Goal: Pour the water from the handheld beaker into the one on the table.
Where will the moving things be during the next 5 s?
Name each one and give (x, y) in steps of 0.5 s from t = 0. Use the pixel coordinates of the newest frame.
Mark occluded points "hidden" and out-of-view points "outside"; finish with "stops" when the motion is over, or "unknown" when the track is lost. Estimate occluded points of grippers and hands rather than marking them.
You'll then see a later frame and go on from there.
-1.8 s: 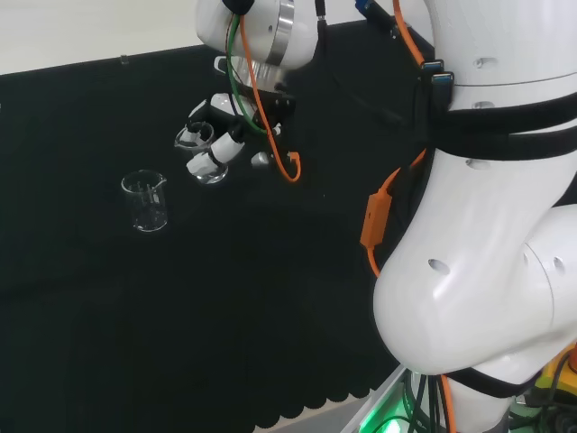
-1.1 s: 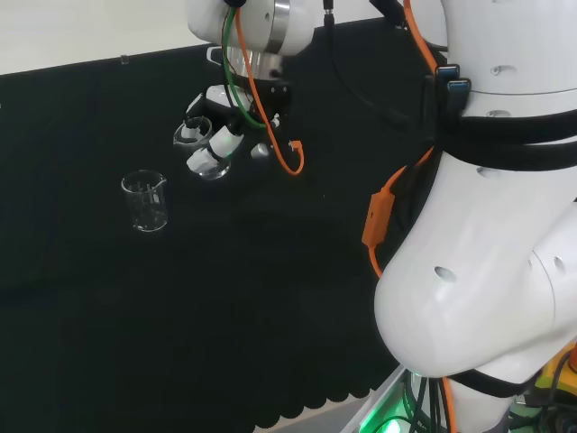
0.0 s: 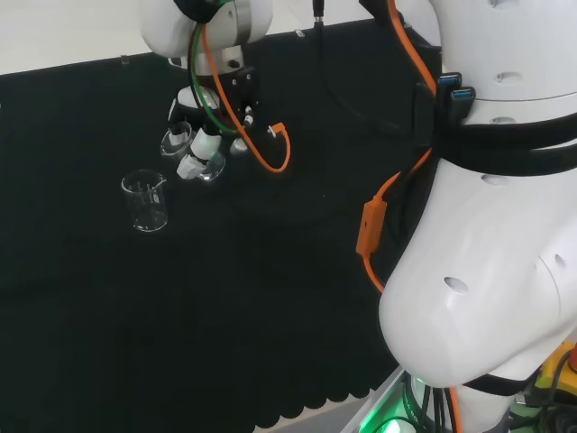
clear glass beaker: (193, 152) (189, 155) (187, 158) (184, 158) (181, 158) (178, 158) (176, 158) stops
robot's hand: (184, 156) (179, 162) (179, 164) (179, 163) (174, 163) (171, 163) (170, 163) (169, 164) (167, 163) (170, 160) (172, 159)

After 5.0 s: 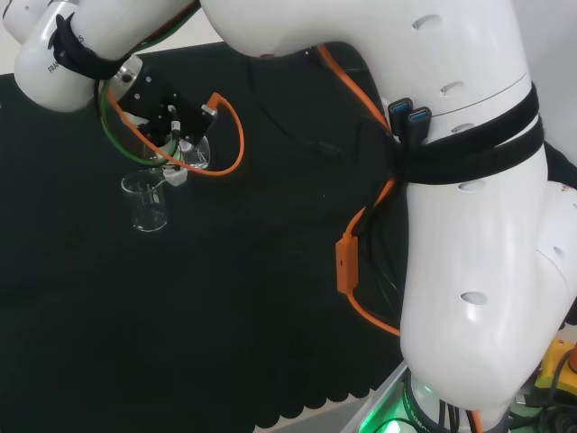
clear glass beaker: (177, 153) (176, 153) (175, 154) (171, 154) (170, 153) (171, 153) (170, 152) (170, 152) (165, 156) stops
robot's hand: (172, 159) (171, 159) (169, 159) (168, 159) (166, 158) (167, 158) (167, 157) (166, 156) (157, 159) stops

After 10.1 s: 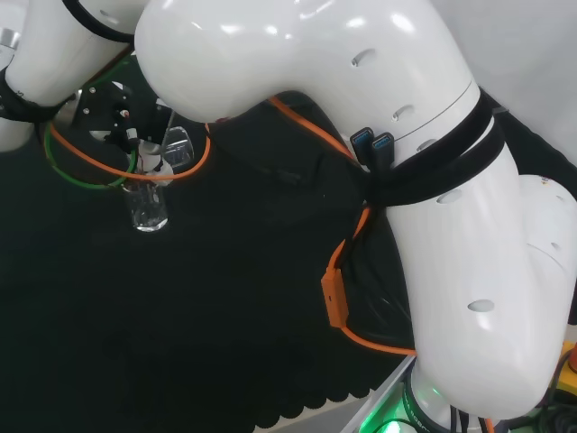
clear glass beaker: (162, 155) (162, 154) (162, 154) (164, 154) (165, 152) (166, 151) (166, 151) (166, 151) (164, 149) (168, 144) (170, 138)
robot's hand: (158, 157) (157, 157) (158, 157) (159, 157) (161, 156) (162, 155) (161, 153) (163, 154) (161, 153) (164, 149) (166, 140)

